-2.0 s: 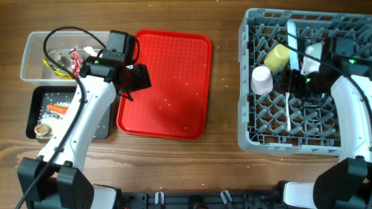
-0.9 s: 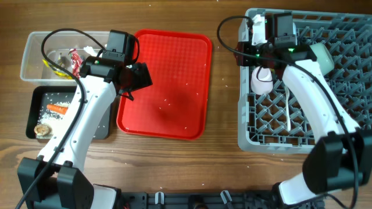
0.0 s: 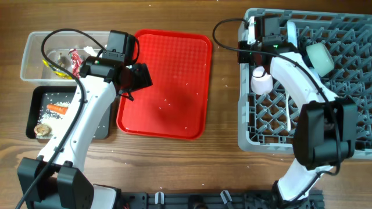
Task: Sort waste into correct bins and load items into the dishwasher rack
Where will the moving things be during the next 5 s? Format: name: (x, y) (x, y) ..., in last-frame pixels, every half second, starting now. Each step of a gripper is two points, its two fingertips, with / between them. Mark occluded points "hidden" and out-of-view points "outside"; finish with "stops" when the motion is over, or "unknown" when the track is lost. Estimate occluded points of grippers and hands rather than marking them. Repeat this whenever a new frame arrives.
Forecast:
grey dishwasher rack: (312, 82) (312, 81) (302, 73) (301, 71) (301, 71) (300, 72) stops
robot's left gripper: (124, 86)/(146, 79) (124, 87)/(146, 80) (124, 87)/(146, 81) (124, 88)/(146, 81) (124, 88)/(145, 81) (124, 88)/(145, 81) (124, 88)/(146, 81) (124, 88)/(145, 81) (133, 82)/(137, 80) (138, 73)/(138, 72) (138, 75)/(139, 75)
robot's right gripper: (241, 50)/(247, 50) (243, 52)/(245, 52) (228, 51)/(229, 50) (229, 47)/(230, 47) (229, 46)/(231, 47) (229, 46)/(231, 47) (229, 46)/(231, 47) (223, 41)/(236, 45) (231, 27)/(232, 27) (195, 90)/(195, 90) (199, 115)/(199, 115)

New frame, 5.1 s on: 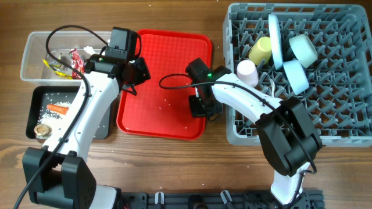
robot's left gripper: (138, 75)/(139, 75) (137, 77)/(140, 76) (137, 77)/(140, 76) (136, 77)/(140, 76) (136, 77)/(136, 77) (79, 107)/(80, 107) (52, 124)/(87, 110) (54, 127)/(88, 113) stops
robot's right gripper: (199, 115)/(199, 115) (205, 113)/(205, 113) (209, 109)/(209, 109) (211, 106)/(211, 106) (200, 78)/(201, 78) (283, 88)/(287, 87) (273, 101)/(315, 92) (272, 102)/(314, 93) (281, 94)/(314, 94) (275, 101)/(303, 100) (259, 107)/(289, 104)

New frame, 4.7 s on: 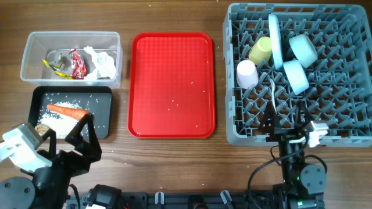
robot's left gripper: (54, 127)/(89, 113) (54, 127)/(89, 113) (54, 127)/(88, 113) (54, 127)/(89, 113) (63, 139)/(95, 128) (89, 106)/(115, 100) (98, 111)/(120, 104) (93, 113)/(121, 109) (94, 110)/(126, 112) (88, 111)/(121, 111) (88, 111)/(121, 111)
robot's right gripper: (269, 102)/(297, 101) (258, 109)/(288, 105) stops

